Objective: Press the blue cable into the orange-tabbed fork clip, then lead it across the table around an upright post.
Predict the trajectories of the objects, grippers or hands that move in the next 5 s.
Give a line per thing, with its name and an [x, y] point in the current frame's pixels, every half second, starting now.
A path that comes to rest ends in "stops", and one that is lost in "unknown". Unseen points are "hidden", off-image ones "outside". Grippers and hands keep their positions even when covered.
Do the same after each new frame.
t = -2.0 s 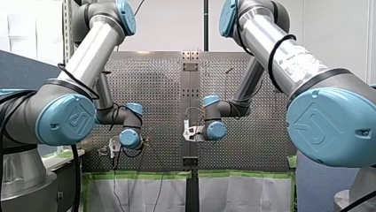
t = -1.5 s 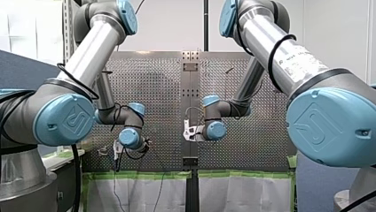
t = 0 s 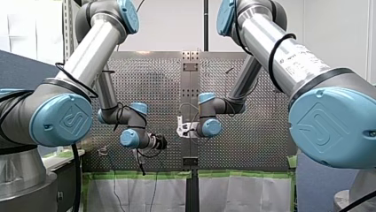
thin blue cable: [147, 180] [145, 180] [143, 179] [142, 179] [141, 179] [141, 179] [138, 179] [136, 179] stops
robot's left gripper: [165, 143] [164, 141] [163, 141] [163, 141] [160, 143] [158, 145] [147, 152] [140, 147] [140, 142] [136, 141] [135, 143]
robot's right gripper: [190, 131] [186, 130] [183, 131] [182, 132] [182, 132] [183, 132] [183, 135] [183, 144] [182, 145] [182, 149] [182, 149]

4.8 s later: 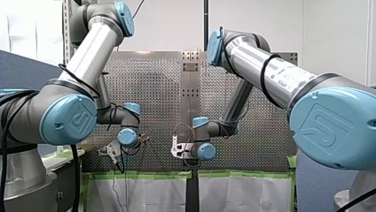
robot's left gripper: [135, 142] [135, 146] [135, 147] [133, 149] [134, 145] [135, 140] [133, 138] [132, 140] [133, 145] [133, 153] [133, 148]
robot's right gripper: [182, 149] [182, 149] [183, 149] [183, 149] [183, 149] [187, 147] [190, 145] stops

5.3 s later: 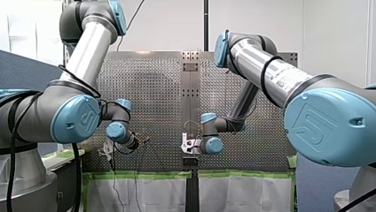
robot's left gripper: [135, 144] [138, 146] [141, 145] [140, 145] [141, 145] [143, 147] [146, 146] [151, 141] [153, 146] [156, 144] [155, 143]

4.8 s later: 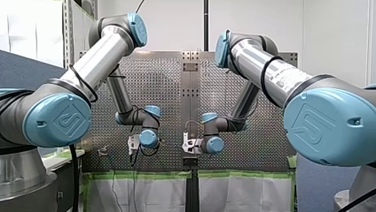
thin blue cable: [139, 177] [139, 177] [140, 176] [141, 172] [143, 168] [145, 163] [146, 160] [147, 156] [148, 152] [149, 149] [152, 147]
robot's left gripper: [155, 143] [156, 142] [159, 141] [160, 140] [163, 130] [168, 122] [172, 117] [174, 105] [175, 96] [179, 91] [181, 82]
robot's right gripper: [194, 146] [194, 146] [195, 147] [196, 145] [196, 128] [196, 115] [197, 105] [200, 95] [201, 85] [203, 77] [204, 70]

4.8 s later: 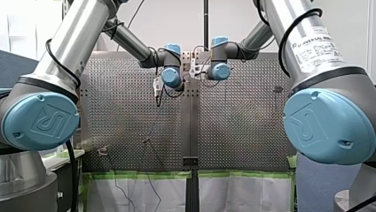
thin blue cable: [150, 148] [155, 147] [161, 146] [166, 145] [168, 143] [170, 144] [172, 145] [172, 141] [177, 141] [179, 142] [181, 142]
robot's left gripper: [181, 87] [182, 77] [185, 69] [188, 62] [189, 58] [190, 59] [192, 63] [195, 59] [201, 61] [208, 67] [207, 68]
robot's right gripper: [203, 74] [207, 68] [212, 56] [218, 52] [224, 50] [228, 50] [231, 51] [236, 50] [246, 47] [253, 56] [251, 58]

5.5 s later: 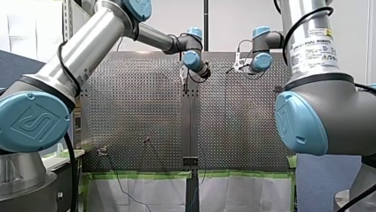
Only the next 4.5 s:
thin blue cable: [182, 142] [184, 140] [185, 137] [187, 134] [188, 132] [189, 133] [190, 133] stops
robot's left gripper: [208, 73] [209, 87] [207, 88] [207, 89] [209, 89] [208, 90] [205, 91] stops
robot's right gripper: [251, 69] [251, 88] [254, 101] [267, 124] [279, 149] [280, 154] [285, 166] [284, 163] [284, 165] [291, 177]

